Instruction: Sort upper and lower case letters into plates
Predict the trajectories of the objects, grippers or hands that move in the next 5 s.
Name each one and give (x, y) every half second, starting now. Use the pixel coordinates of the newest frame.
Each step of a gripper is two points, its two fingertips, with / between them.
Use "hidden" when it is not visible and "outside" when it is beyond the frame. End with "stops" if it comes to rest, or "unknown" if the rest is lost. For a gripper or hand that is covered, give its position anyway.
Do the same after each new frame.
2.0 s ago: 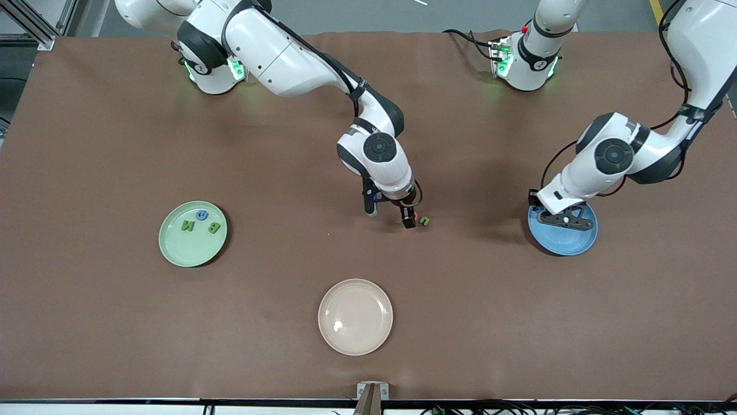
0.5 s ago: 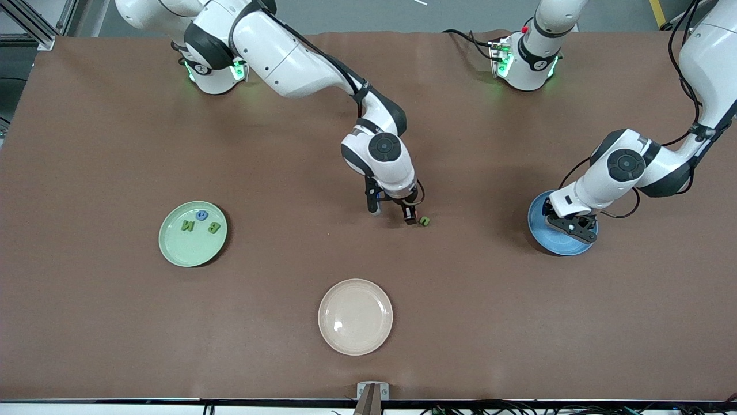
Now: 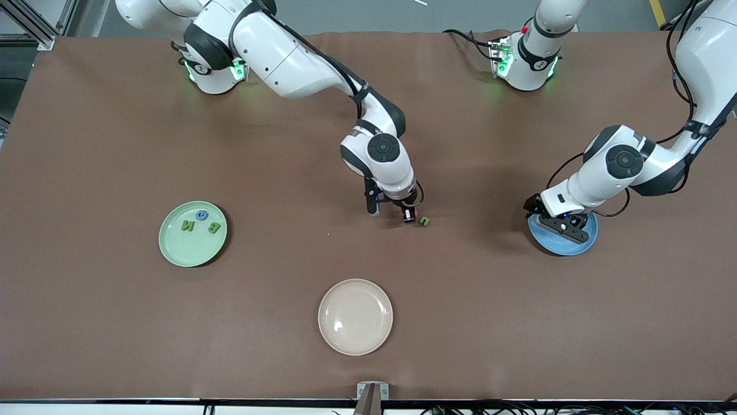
red letter: (409, 220) (407, 223) (383, 232) (319, 223) (262, 225) (223, 227) (198, 227) (198, 231) (198, 235) stops
robot's left gripper: (529, 217)/(558, 230) (511, 217)/(541, 229) (479, 219)/(510, 228) (441, 223)/(473, 228) (425, 229)/(456, 228) (414, 228)/(442, 222) (417, 226)/(440, 222) (413, 221)/(434, 216) stops
robot's right gripper: (410, 205)/(412, 219) (408, 210)/(410, 221) (378, 218)/(382, 229) (311, 215)/(317, 224) (253, 217)/(260, 226) (211, 217)/(218, 225) (189, 217)/(197, 224) (194, 226)/(201, 233) (187, 224)/(207, 239) (153, 209)/(184, 217) (125, 187)/(161, 189)

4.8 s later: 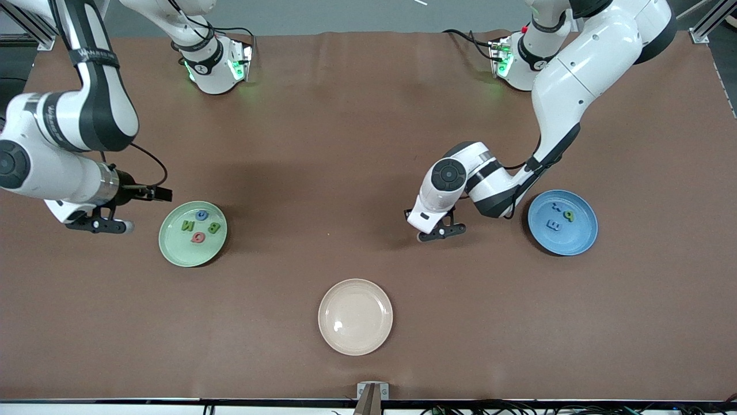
robot's left gripper: (416, 221)/(432, 218) (418, 226)/(433, 223) (416, 226)/(432, 222) (417, 225)/(431, 222) (420, 225)/(429, 223) (420, 225)/(429, 223) (434, 229)/(445, 228) (484, 219)/(496, 219) (523, 215)/(535, 216) (553, 214)/(564, 216) (556, 211)/(567, 214)
robot's right gripper: (135, 194)/(169, 198) (99, 177)/(139, 179) (70, 172)/(113, 176) (69, 176)/(114, 179) (69, 176)/(113, 179) (59, 169)/(104, 172) (51, 150)/(97, 153) (47, 135)/(93, 138) (47, 131)/(94, 134) stops

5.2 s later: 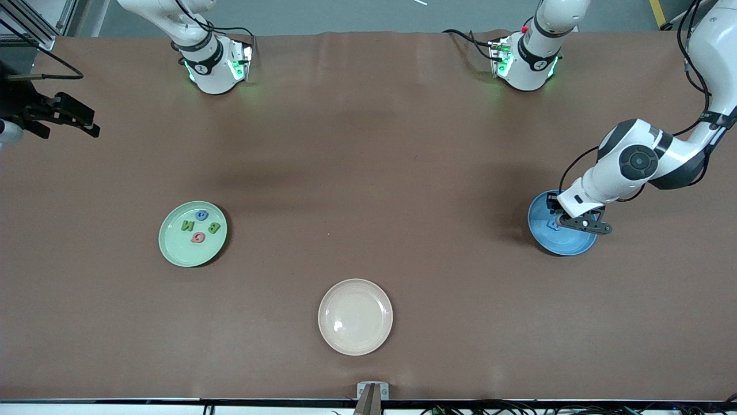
robot's left gripper: (553, 212)/(563, 214) (543, 213)/(553, 215) (544, 213)/(554, 216) (538, 212)/(563, 218) (538, 211)/(570, 218) (551, 210)/(583, 217) (570, 207)/(607, 214) (609, 186)/(650, 190) (634, 174)/(679, 177) (642, 169)/(687, 170) (644, 160)/(688, 158)

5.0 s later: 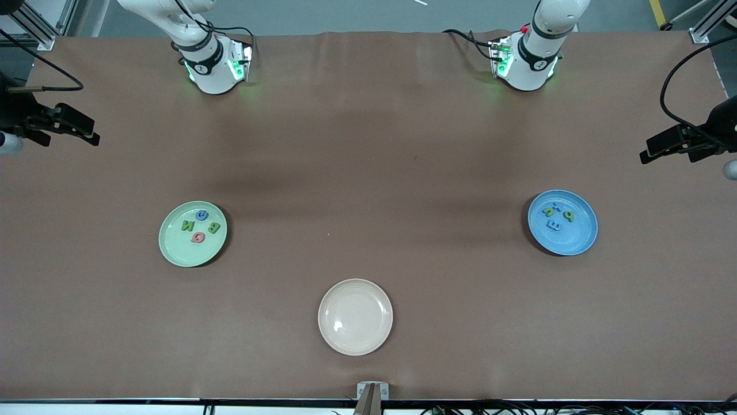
robot's left gripper: (643, 160)/(687, 158) (653, 162)/(700, 159) (650, 162)/(695, 160) (642, 169)/(687, 166) (638, 172)/(685, 168) (640, 170)/(688, 166) (646, 165)/(693, 160) (647, 161)/(694, 157) (657, 162)/(704, 156) stops

